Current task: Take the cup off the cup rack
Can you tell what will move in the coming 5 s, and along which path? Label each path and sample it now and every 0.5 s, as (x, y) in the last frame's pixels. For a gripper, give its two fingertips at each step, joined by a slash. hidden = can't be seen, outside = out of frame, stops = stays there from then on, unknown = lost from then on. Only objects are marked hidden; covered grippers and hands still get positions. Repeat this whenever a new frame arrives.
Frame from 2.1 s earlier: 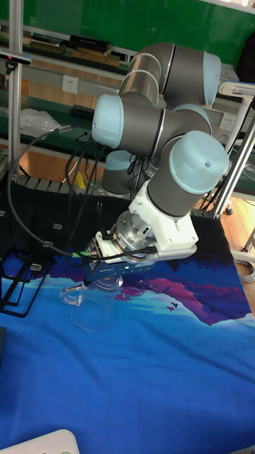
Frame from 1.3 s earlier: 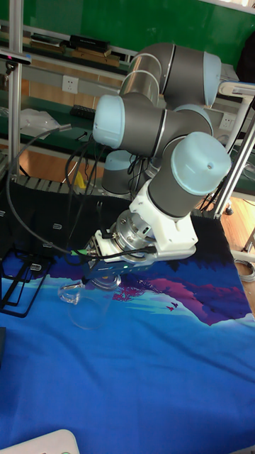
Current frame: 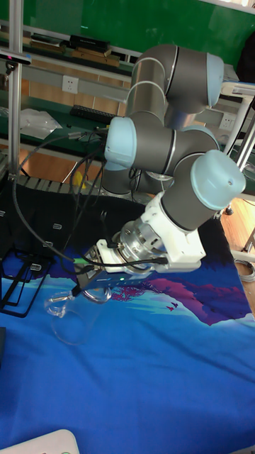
clear plastic cup: (80, 314) (86, 320) (92, 326) (96, 328) (98, 329) (100, 329) (102, 327) (104, 321) (106, 315) (99, 310) (79, 303)
robot gripper: (74, 295)/(101, 287) (82, 302)/(110, 293) (89, 309)/(118, 300) (95, 315)/(123, 302) (99, 320)/(125, 303) (104, 323)/(130, 304) (108, 324)/(133, 304) (108, 316)/(132, 297) (108, 309)/(131, 289) (105, 299)/(129, 282) (99, 284)/(124, 269)

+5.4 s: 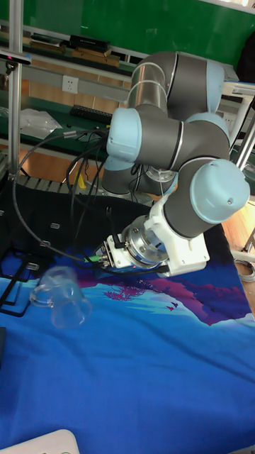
clear plastic cup: (63, 298) (68, 299) (72, 301) (75, 302) stops
robot gripper: (95, 271)/(120, 259) (90, 292)/(117, 280) (84, 313)/(114, 300) (78, 324)/(110, 310) (69, 319)/(103, 304) (61, 314)/(96, 298) (55, 308)/(91, 293) (54, 301)/(90, 291) (56, 299)/(92, 288) (55, 302)/(90, 291) (54, 306)/(86, 295)

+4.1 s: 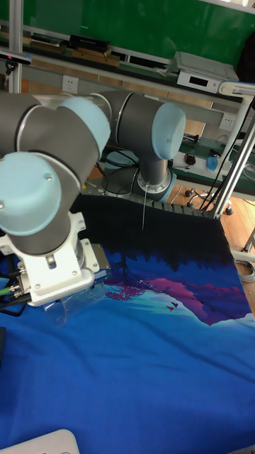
clear plastic cup: (75, 302) (75, 302) (75, 302) (75, 302) (75, 302) (75, 302) (77, 299) (79, 297) (83, 297) (86, 297) (90, 295)
robot gripper: (57, 299)/(92, 288) (55, 303)/(89, 292) (53, 307)/(85, 296) (52, 310)/(82, 299) (56, 308)/(79, 299) (59, 305)/(76, 299) (63, 304)/(75, 299) (67, 302)/(75, 299) (78, 298)/(84, 295) (86, 295)/(92, 293) (94, 293)/(99, 292)

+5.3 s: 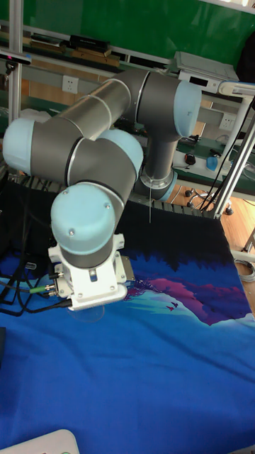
clear plastic cup: (92, 294) (93, 294) (94, 292) (94, 291) (91, 288) (87, 285) (86, 290) (88, 308) (91, 327) (91, 331) (91, 331)
robot gripper: (97, 292)/(102, 291) (99, 296)/(104, 294) (100, 297)/(105, 294) (100, 295)/(105, 292) (97, 292)/(102, 289) (90, 289)/(96, 285) (89, 288)/(95, 285) (95, 292)/(101, 290) (101, 297)/(108, 295) (96, 305)/(105, 302) (87, 318)/(99, 313)

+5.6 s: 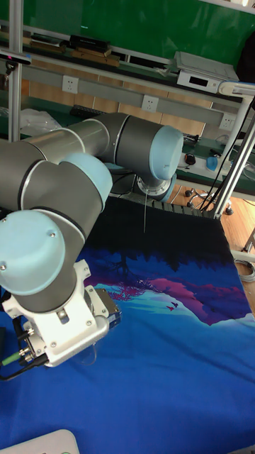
clear plastic cup: (90, 332) (91, 330) (93, 328) (97, 326) (101, 324) (101, 320) (105, 316) (109, 312) (112, 309) (110, 308) (111, 306)
robot gripper: (75, 333)/(92, 325) (79, 329)/(91, 323) (84, 324)/(93, 320) (90, 321)/(96, 317) (95, 316)/(99, 313) (97, 306)/(102, 303) (103, 302)/(108, 299) (109, 298)/(113, 296) (113, 294)/(118, 293) (114, 294)/(119, 293) (119, 291)/(124, 290)

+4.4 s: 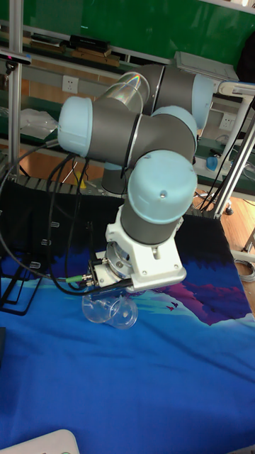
clear plastic cup: (110, 308) (110, 307) (111, 305) (111, 305) (111, 306) (110, 306) (107, 307) (103, 309) (100, 310) (104, 307) (108, 305)
robot gripper: (113, 294)/(118, 293) (118, 292)/(123, 291) (122, 289)/(127, 288) (123, 289)/(128, 289) (123, 289)/(128, 289) (123, 293)/(129, 294) (122, 298)/(128, 298) (116, 303)/(125, 304) (111, 307)/(123, 307) (115, 302)/(127, 303) (118, 297)/(133, 299)

